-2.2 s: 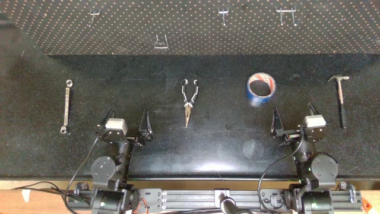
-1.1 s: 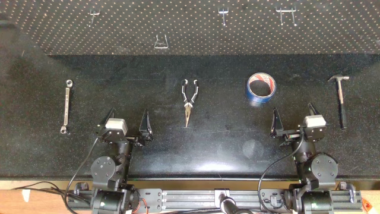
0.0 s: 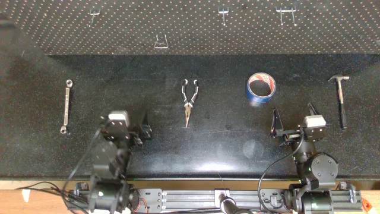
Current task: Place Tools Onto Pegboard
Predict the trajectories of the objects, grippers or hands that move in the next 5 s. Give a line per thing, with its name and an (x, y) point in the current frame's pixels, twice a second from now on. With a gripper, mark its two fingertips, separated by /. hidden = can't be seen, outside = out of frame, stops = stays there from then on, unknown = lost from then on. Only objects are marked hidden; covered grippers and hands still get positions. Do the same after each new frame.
silver ring wrench: (66, 106) (66, 106) (66, 106) (66, 106) (65, 105) (63, 98) (62, 66) (92, 50) (94, 46) (96, 46) (97, 45)
left gripper: (112, 112)/(146, 111) (49, 112)/(79, 109) (52, 109)/(75, 108) (55, 105)/(72, 104) (59, 102)/(69, 101) (59, 92)/(64, 92) (58, 62)/(63, 62) (89, 48)/(94, 48) (91, 45)/(96, 45) stops

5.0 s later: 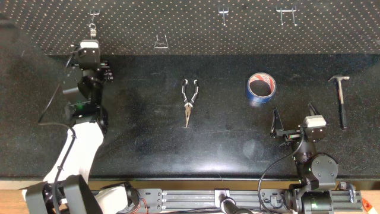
silver ring wrench: (97, 45) (105, 34) stops
left gripper: (93, 43)/(98, 43) (77, 42)/(112, 42) (64, 70)/(97, 67) (111, 74)/(145, 74) (133, 81)/(164, 82) (156, 88)/(183, 89) (178, 95)/(202, 96) (179, 92)/(201, 95) (179, 90)/(200, 92) (181, 90)/(196, 92) (182, 90)/(195, 92)

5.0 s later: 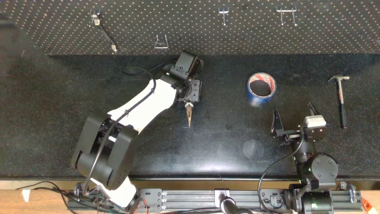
black and white needle-nose pliers: (189, 101) (190, 100) (176, 85) (162, 41) (155, 26) (154, 29) (154, 31) (159, 34) (161, 36) (161, 40) (161, 40)
left gripper: (182, 90)/(195, 92) (182, 89)/(195, 90) (169, 70)/(184, 72) (155, 26)/(171, 29) (144, 11)/(164, 13) (139, 11)/(162, 13) (140, 13)/(162, 14) (145, 17)/(166, 18) (147, 20)/(169, 22) (142, 27)/(175, 31) (120, 52)/(154, 55)

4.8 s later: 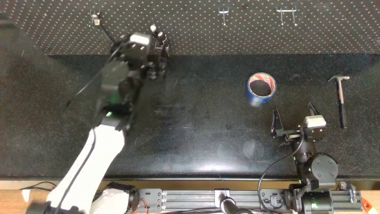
left gripper: (130, 34)/(164, 39) (99, 88)/(133, 85) (97, 107)/(130, 103) (106, 108)/(138, 106) stops
right gripper: (275, 107)/(309, 103) (275, 107)/(309, 103) (275, 107)/(309, 103) (275, 107)/(309, 103) (274, 107)/(308, 102) (265, 102)/(299, 97) (243, 87)/(276, 84) (240, 85)/(271, 84) (235, 87)/(261, 85) (245, 87)/(252, 86) (224, 79)/(228, 78)

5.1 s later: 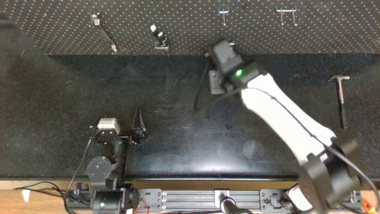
blue tape roll: hidden (246, 61) (240, 40) (227, 29) (220, 23) (222, 22) stops
right gripper: (220, 78)/(225, 77) (228, 62)/(232, 62) (221, 42)/(226, 43) (209, 30)/(214, 31) (204, 24)/(208, 25) (193, 23)/(220, 23) (204, 38)/(237, 36) (288, 79)/(321, 78) (319, 105)/(349, 106) (327, 118)/(352, 119) (332, 117)/(349, 117)

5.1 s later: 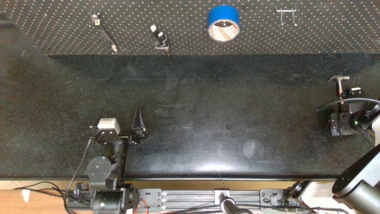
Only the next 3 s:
black-handled claw hammer: (341, 100) (340, 103) (331, 80) (308, 40) (284, 37) (284, 32) (284, 27)
right gripper: (333, 117)/(349, 115) (339, 116)/(345, 116) (329, 93)/(334, 93) (303, 54)/(310, 55) (281, 55)/(289, 55) (280, 78)/(300, 77) (279, 101)/(311, 99)

